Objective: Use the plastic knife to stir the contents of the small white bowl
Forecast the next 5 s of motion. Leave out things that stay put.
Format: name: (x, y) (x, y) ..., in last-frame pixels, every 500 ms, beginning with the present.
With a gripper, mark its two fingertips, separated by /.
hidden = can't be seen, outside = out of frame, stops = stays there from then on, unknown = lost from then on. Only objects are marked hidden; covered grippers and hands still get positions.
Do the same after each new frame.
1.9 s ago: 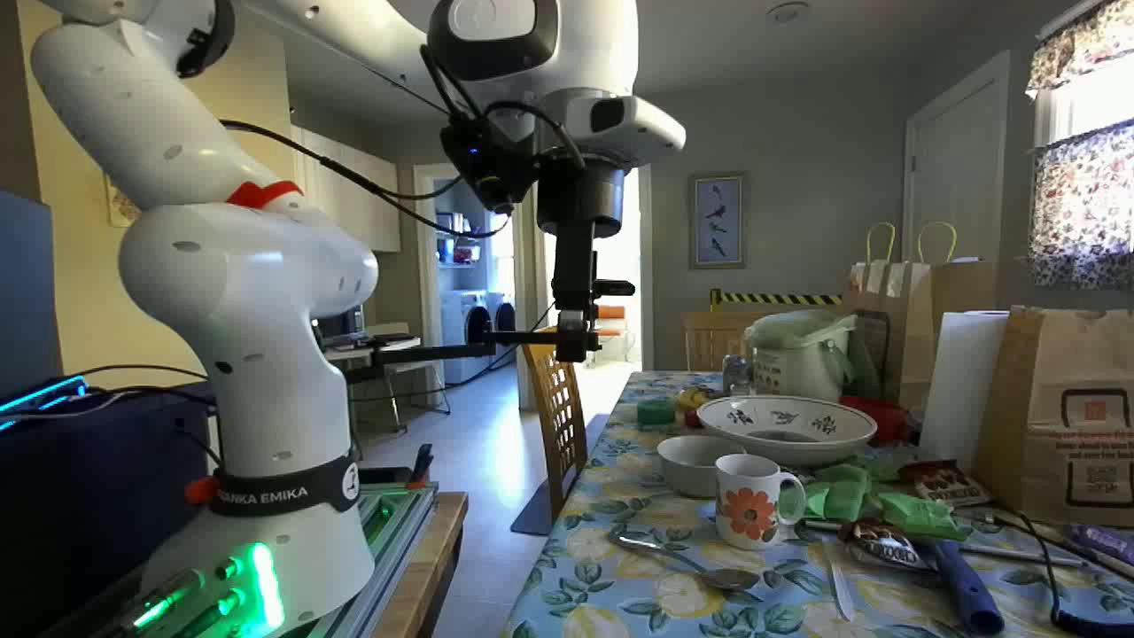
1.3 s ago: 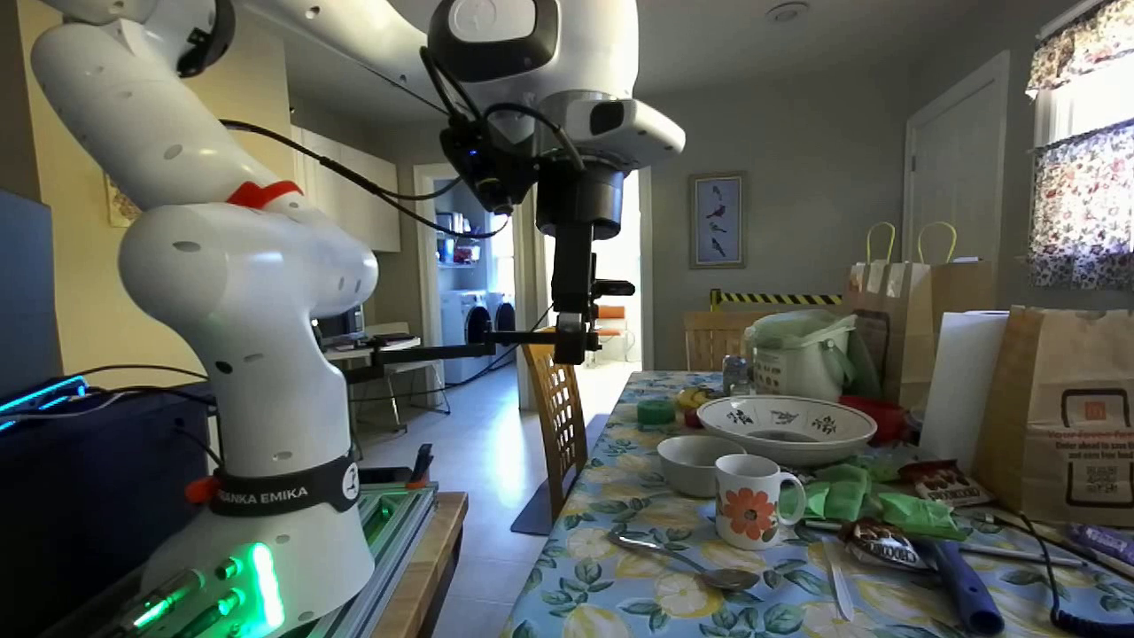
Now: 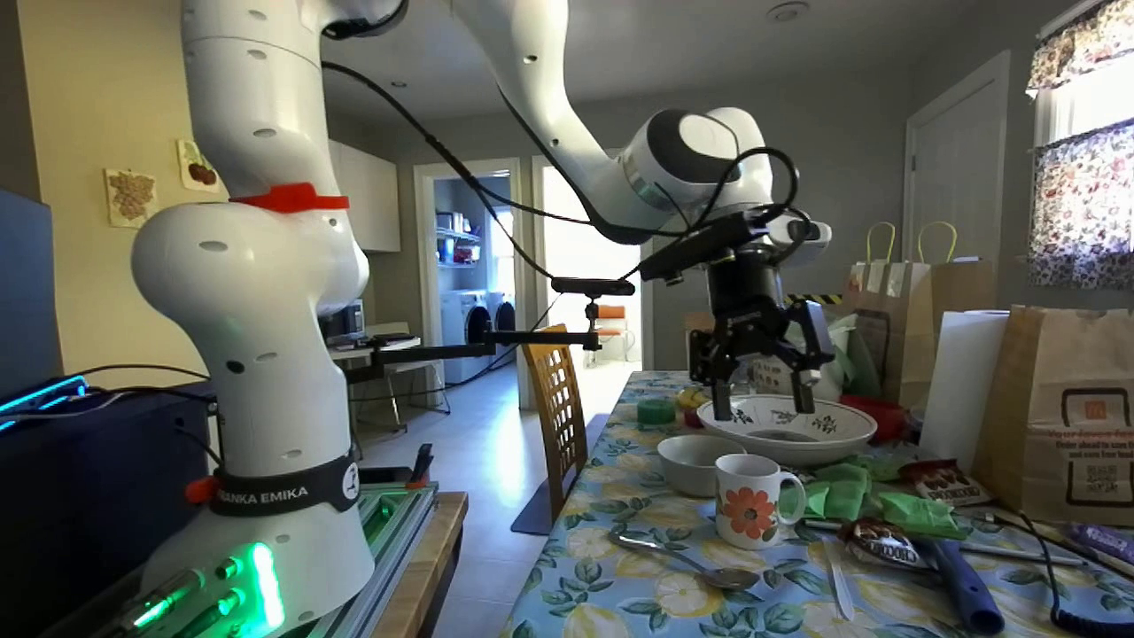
gripper: (805, 413)/(728, 421) (844, 457)/(756, 457) (853, 447)/(770, 452) (857, 473)/(776, 475) (851, 509)/(771, 506) (859, 529)/(779, 525) (882, 540)/(800, 536) (883, 547)/(802, 545) (880, 545)/(800, 544) (887, 557)/(806, 554) (872, 570)/(822, 567)

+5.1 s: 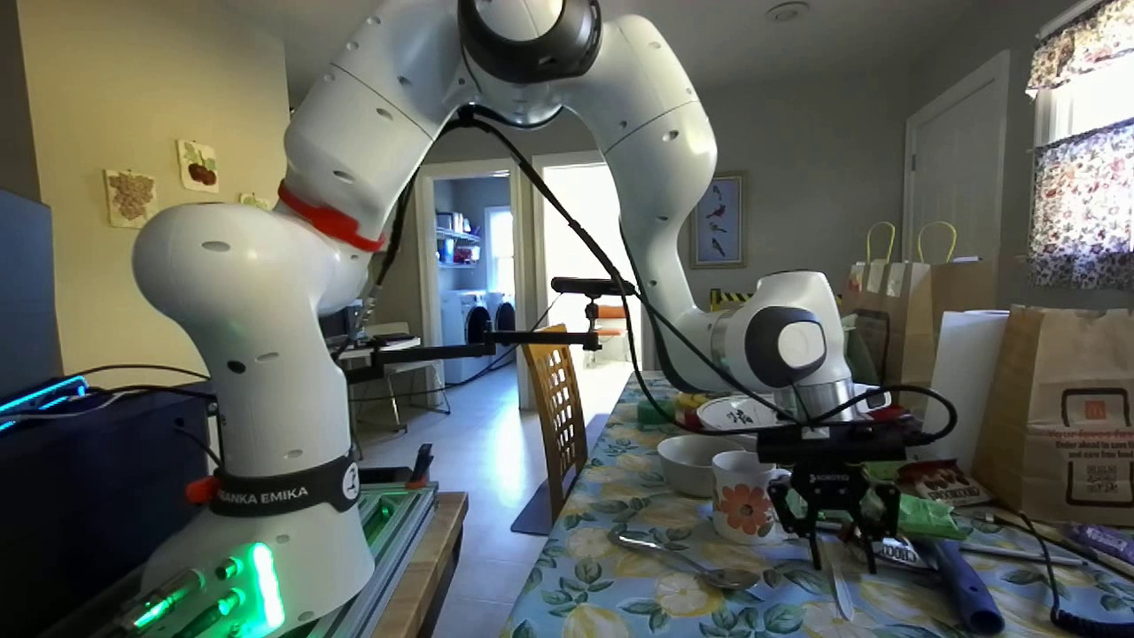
white plastic knife: (838, 578) (838, 578) (840, 579) (843, 580) (845, 574) (846, 521) (847, 468) (814, 416) (757, 358) (712, 344) (695, 351)
gripper: (872, 570)/(821, 567) (862, 569)/(828, 567) (853, 572)/(833, 571) (849, 574)/(839, 574) (853, 576)/(843, 575) (903, 534)/(891, 533) (895, 466)/(884, 466) (830, 405)/(821, 404) (765, 327)/(758, 327) (715, 332)/(709, 331) (701, 337)/(695, 336)

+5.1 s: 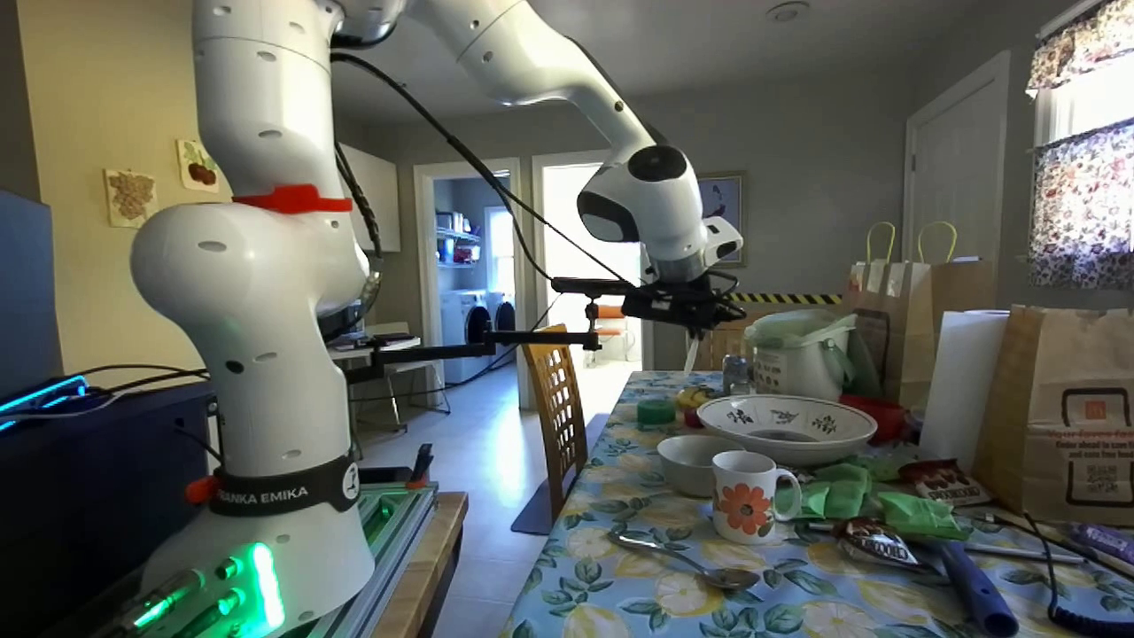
white plastic knife: (695, 351) (695, 351) (695, 349) (695, 374) (699, 405) (707, 420) (715, 433) (721, 443) hidden hidden hidden
gripper: (701, 337)/(695, 336) (699, 335)/(693, 334) (700, 327)/(694, 326) (697, 350)/(692, 349) (701, 390)/(696, 389) (741, 393)/(736, 392) (725, 404)/(720, 403) (729, 420)/(724, 419) (729, 425)/(724, 424) (736, 427)/(730, 426) (715, 425)/(710, 424)

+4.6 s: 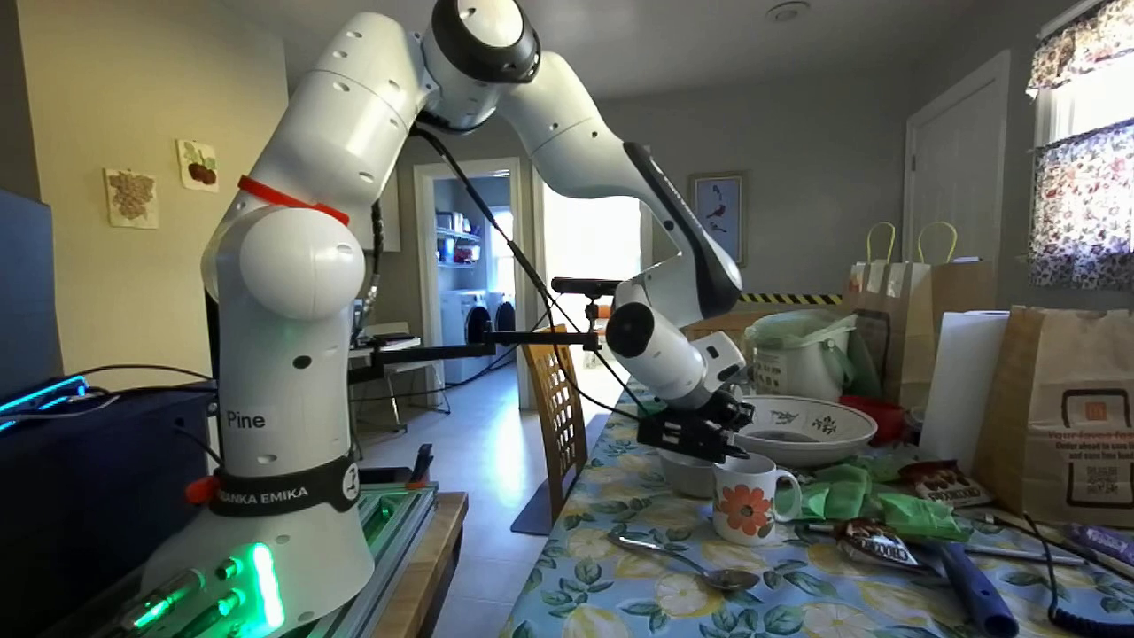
gripper: (733, 427)/(728, 426) (710, 424)/(705, 423) (687, 422)/(682, 420) (703, 431)/(697, 430) (721, 437)/(716, 436) (720, 432)/(715, 431) (704, 425)/(699, 424) (701, 433)/(696, 432) (728, 440)/(723, 439) (729, 434)/(723, 432) (706, 426)/(701, 425)

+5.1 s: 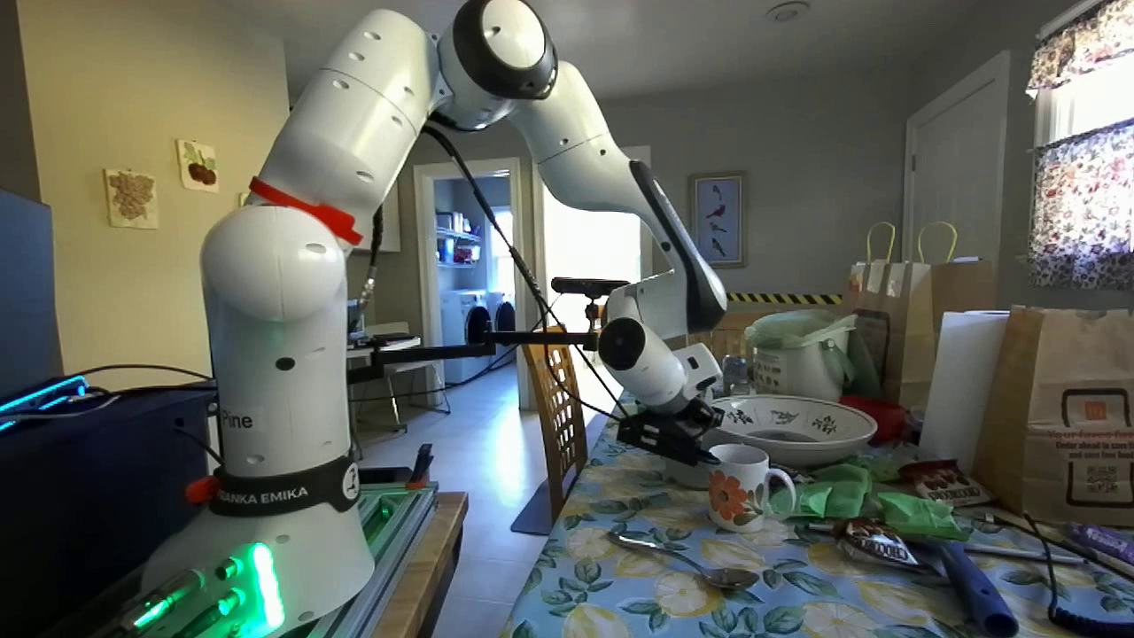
gripper: (703, 426)/(698, 424) (701, 432)/(696, 430) (719, 442)/(713, 440) (735, 434)/(729, 432) (720, 426)/(715, 424) (720, 405)/(715, 404) (720, 390)/(715, 389) (698, 388)/(692, 387) (698, 393)/(693, 393) (708, 405)/(702, 404) (697, 393)/(691, 392)

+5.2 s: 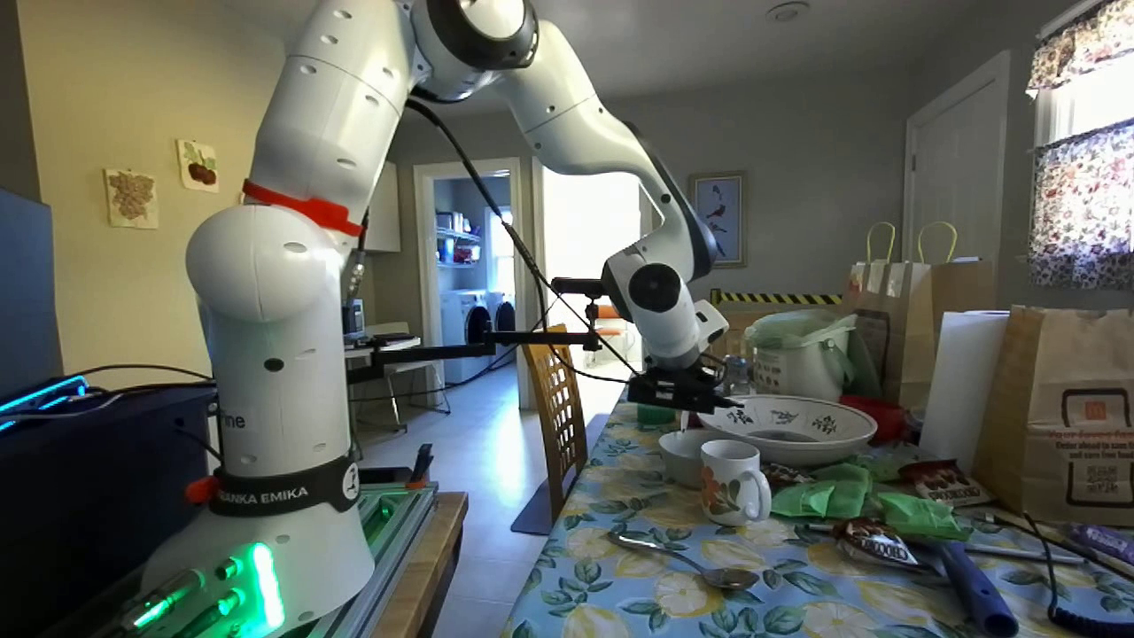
white plastic knife: (695, 418) (692, 416) (701, 414) (716, 413) (740, 434) (779, 467) (801, 474) (802, 471) (774, 461) (760, 474) (760, 484)
white mug with orange flower: (734, 482) (734, 482) (734, 482) (734, 482) (742, 498) (766, 538) (772, 547) stops
gripper: (689, 391)/(684, 391) (682, 388)/(677, 388) (696, 382)/(691, 381) (721, 395)/(715, 395) (748, 420)/(742, 418) (789, 464)/(782, 461) (813, 471)/(805, 467) (810, 466)/(803, 462) (786, 449)/(780, 445) (770, 472)/(765, 467) (765, 486)/(759, 481)

